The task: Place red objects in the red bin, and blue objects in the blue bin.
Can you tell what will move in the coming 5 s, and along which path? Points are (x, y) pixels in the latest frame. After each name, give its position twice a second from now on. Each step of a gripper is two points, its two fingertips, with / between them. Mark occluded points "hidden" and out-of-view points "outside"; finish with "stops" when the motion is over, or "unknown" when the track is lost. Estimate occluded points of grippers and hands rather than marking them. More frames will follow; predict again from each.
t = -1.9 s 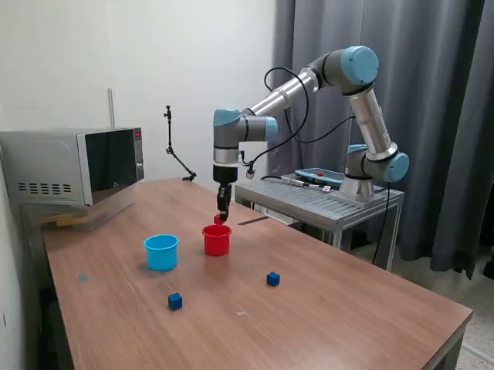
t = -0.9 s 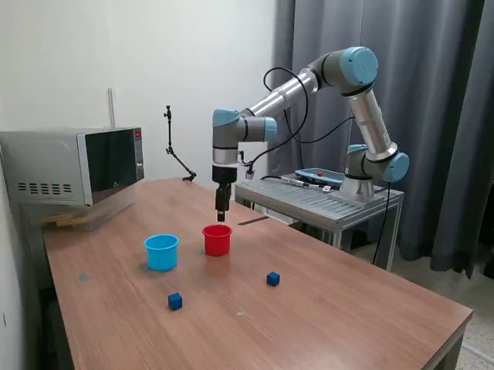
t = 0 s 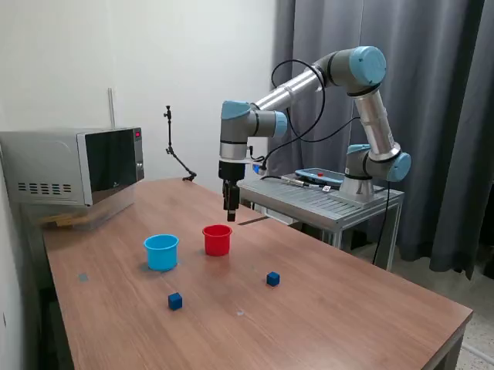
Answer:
gripper: (227, 211)/(231, 221) (226, 211)/(238, 221) (232, 214)/(252, 223) (247, 220)/(272, 228) (264, 225)/(293, 233) (268, 224)/(298, 232) (273, 233)/(302, 240) (272, 251)/(300, 260) (272, 262)/(299, 272) (268, 267)/(295, 277) (264, 268)/(291, 277)

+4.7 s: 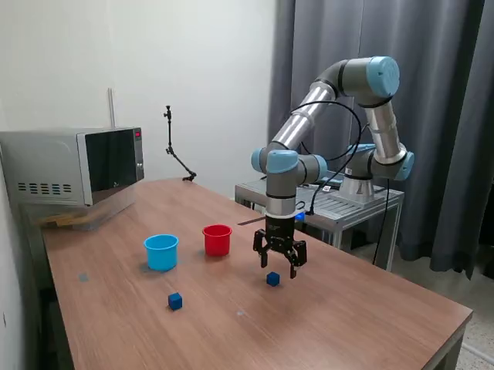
blue cube: (273, 279) (274, 280) (274, 280) (274, 279) (269, 274) (257, 260) (245, 245) (232, 228) (215, 213) (197, 199) (184, 198)
gripper: (266, 268)/(292, 277) (264, 268)/(291, 278) (272, 275)/(283, 279) (277, 279)/(277, 279) (272, 272)/(272, 272) (258, 258)/(258, 258) (250, 245)/(250, 245) (234, 226)/(234, 226) (219, 210)/(219, 210) (198, 197)/(198, 197) (187, 197)/(187, 197)

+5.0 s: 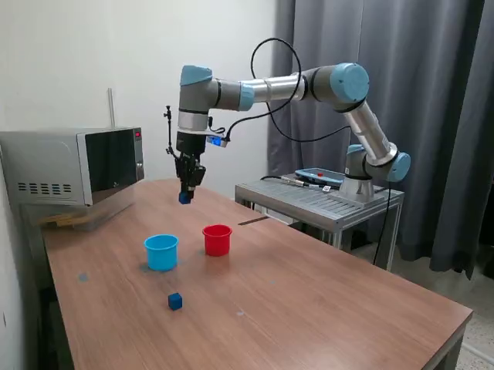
blue cube: (184, 198) (175, 203) (172, 214) (168, 223) (168, 228) (168, 233) hidden hidden hidden hidden hidden
gripper: (187, 197)/(187, 197) (177, 203)/(177, 203) (174, 214)/(174, 214) (171, 224)/(171, 224) (167, 226)/(167, 226) (170, 233)/(170, 233) (169, 236)/(169, 236) (166, 226)/(172, 238) (165, 222)/(171, 234) (165, 214)/(171, 226) (171, 208)/(178, 220)

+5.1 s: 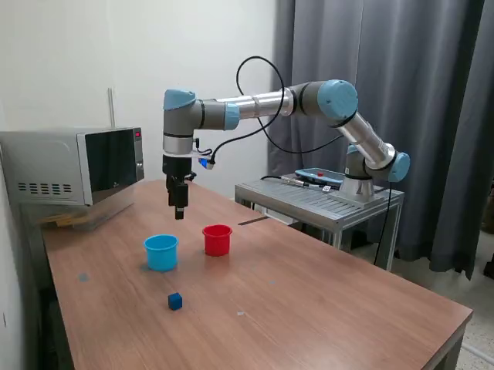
gripper: (172, 207)/(179, 219) (175, 206)/(184, 218) (181, 216)/(192, 229) (183, 229)/(196, 243) (181, 249)/(195, 265) (175, 262)/(188, 279) (172, 274)/(185, 290) (172, 281)/(185, 298) (175, 287)/(187, 305) (174, 288)/(186, 306) (177, 297)/(182, 304)

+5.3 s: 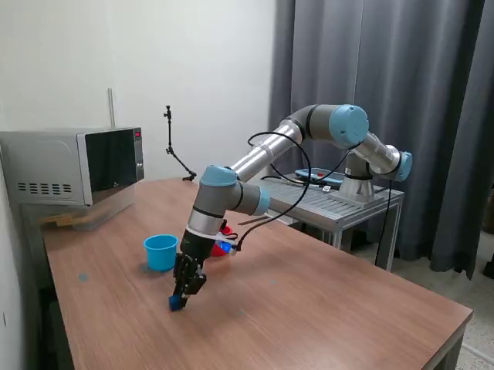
blue cube: (176, 302) (175, 295) (176, 284) (179, 269) (184, 257) (190, 247) (189, 236) (183, 229) (178, 227) (173, 224) (170, 226)
gripper: (179, 303)/(179, 303) (178, 299)/(178, 299) (178, 285)/(178, 285) (183, 270)/(183, 270) (184, 255)/(184, 255) (195, 249)/(195, 249) (190, 235)/(190, 235) (183, 229)/(183, 229) (178, 226)/(178, 226) (174, 223)/(174, 223) (171, 226)/(171, 226)

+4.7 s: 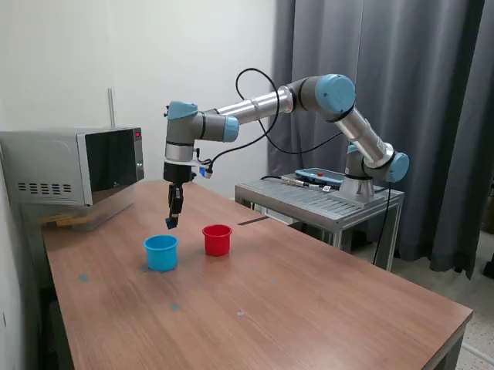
gripper: (173, 223)/(173, 223) (170, 228)/(170, 228) (168, 230)/(168, 230) (168, 221)/(169, 232) (168, 220)/(169, 231) (173, 208)/(175, 218) (192, 173)/(198, 180) (224, 138)/(237, 141) (253, 115)/(272, 116) (271, 95)/(294, 93) (295, 90)/(320, 87)

